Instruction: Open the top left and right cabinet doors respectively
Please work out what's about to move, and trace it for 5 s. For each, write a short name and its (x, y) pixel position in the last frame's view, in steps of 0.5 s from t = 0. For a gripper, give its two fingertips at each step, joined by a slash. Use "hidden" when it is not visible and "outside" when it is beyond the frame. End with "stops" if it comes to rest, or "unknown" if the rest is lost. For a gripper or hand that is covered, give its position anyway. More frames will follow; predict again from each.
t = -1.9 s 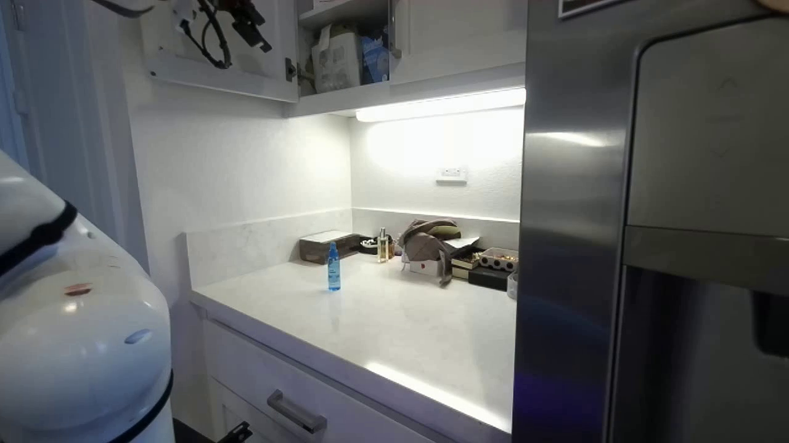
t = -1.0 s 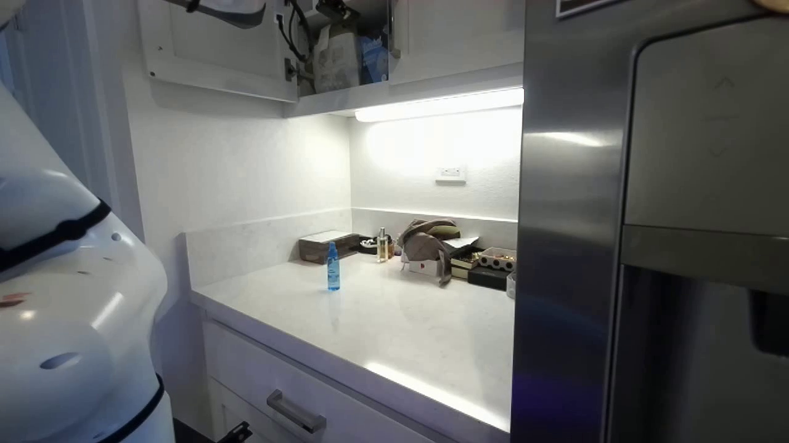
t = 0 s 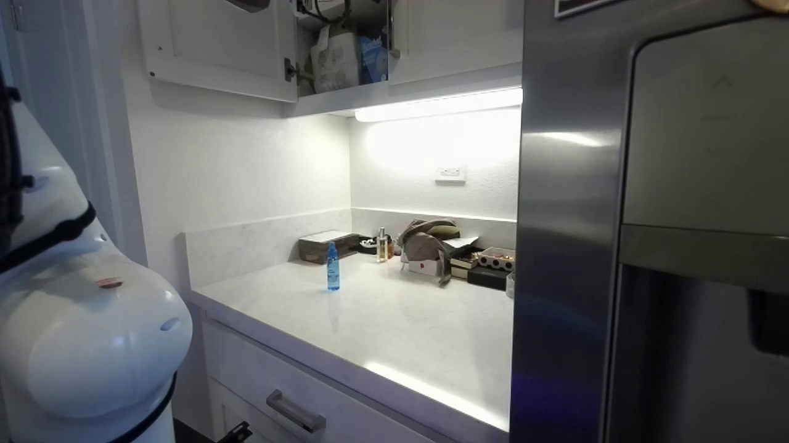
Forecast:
gripper: outside outside outside outside/(390, 8) (414, 18)/(398, 37) (415, 27)/(394, 45) (405, 28)/(380, 44) (398, 33)/(385, 40) (397, 33)/(392, 36) (393, 30)/(388, 32) (384, 18)/(378, 20)

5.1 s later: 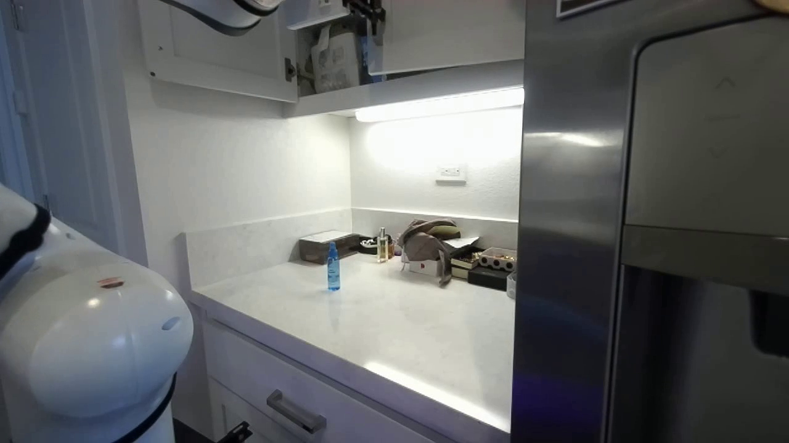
gripper: (383, 16)/(377, 18) (376, 1)/(369, 3) outside outside outside outside (369, 22)/(346, 32) (343, 41)/(320, 50) (331, 43)/(311, 43) (342, 27)/(329, 20) outside

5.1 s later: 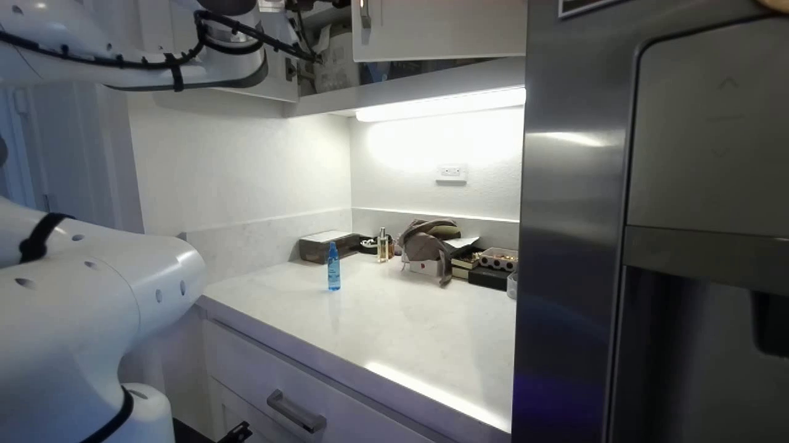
white cabinet door with metal handle: (438, 30) (438, 26) (441, 22) (450, 18) (465, 16) (486, 14) (503, 10) (515, 8) stops
gripper: outside outside outside outside outside outside outside outside outside (392, 24)/(378, 32) (380, 46)/(354, 63)

